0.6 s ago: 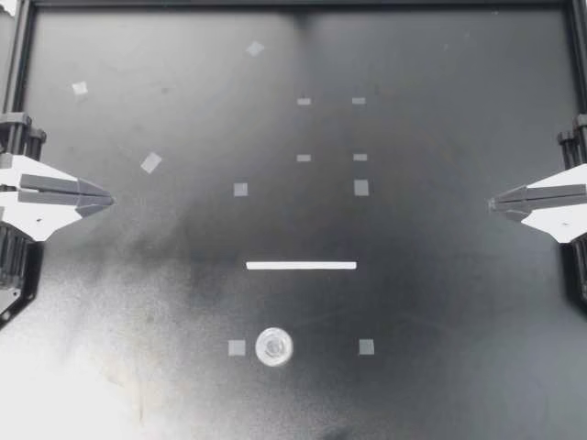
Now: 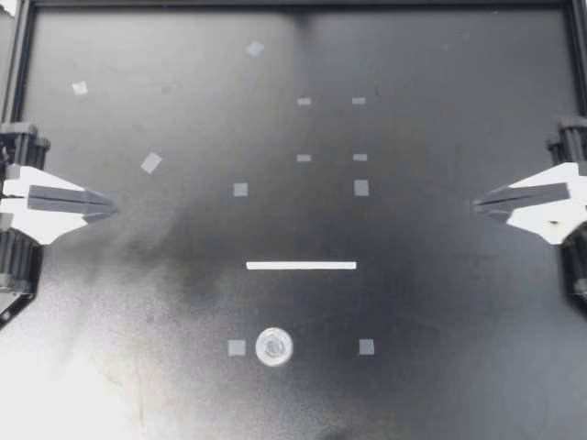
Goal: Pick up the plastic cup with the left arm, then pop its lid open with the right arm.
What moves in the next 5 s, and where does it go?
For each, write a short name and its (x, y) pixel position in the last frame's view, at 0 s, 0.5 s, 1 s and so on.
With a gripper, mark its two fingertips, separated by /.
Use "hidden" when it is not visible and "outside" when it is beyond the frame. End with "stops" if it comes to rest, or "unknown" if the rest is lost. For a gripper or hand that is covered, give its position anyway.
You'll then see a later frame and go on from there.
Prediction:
clear plastic cup: (274, 346) (274, 346) (274, 346) (274, 346) (274, 346) (274, 346) (275, 346) (277, 345) (275, 341) (271, 331) (268, 313)
clear plastic lid: (274, 347) (274, 347) (274, 347) (274, 347) (274, 347) (274, 347) (277, 347) (286, 342) (285, 340) (279, 331) (271, 315)
robot's left gripper: (103, 204)/(103, 204) (175, 259)/(175, 260) (215, 276)/(209, 308) (236, 297)/(227, 343) (248, 320)/(239, 366) (255, 323)/(247, 368) (264, 323)/(255, 368) (269, 318)/(263, 363) (272, 322)/(269, 355) (263, 325)/(260, 346) (247, 285)/(246, 312)
robot's right gripper: (486, 199)/(486, 199) (359, 241)/(359, 241) (320, 308)/(320, 308) (293, 328)/(293, 327) (286, 343)/(286, 343) (288, 348)/(288, 348) (291, 341)/(291, 341) (292, 338)/(292, 338) (292, 338)/(292, 338) (304, 329)/(304, 329) (345, 319)/(331, 288)

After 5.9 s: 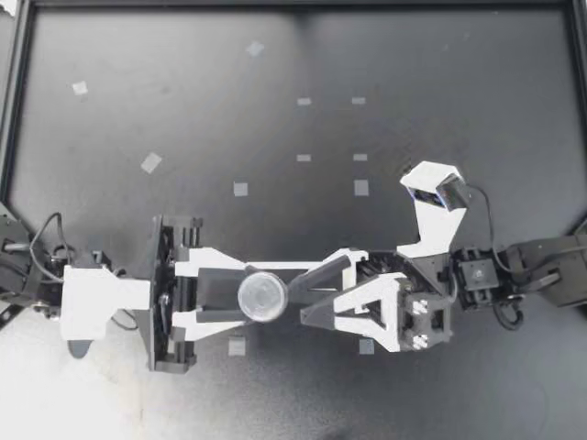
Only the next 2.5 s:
clear plastic cup: (262, 296) (279, 297) (264, 278) (266, 281) stops
clear plastic lid: (262, 296) (428, 348) hidden hidden hidden hidden
robot's right gripper: (325, 318)/(295, 290) (379, 286)/(338, 243) (347, 297)/(330, 224) (341, 300)/(326, 228) stops

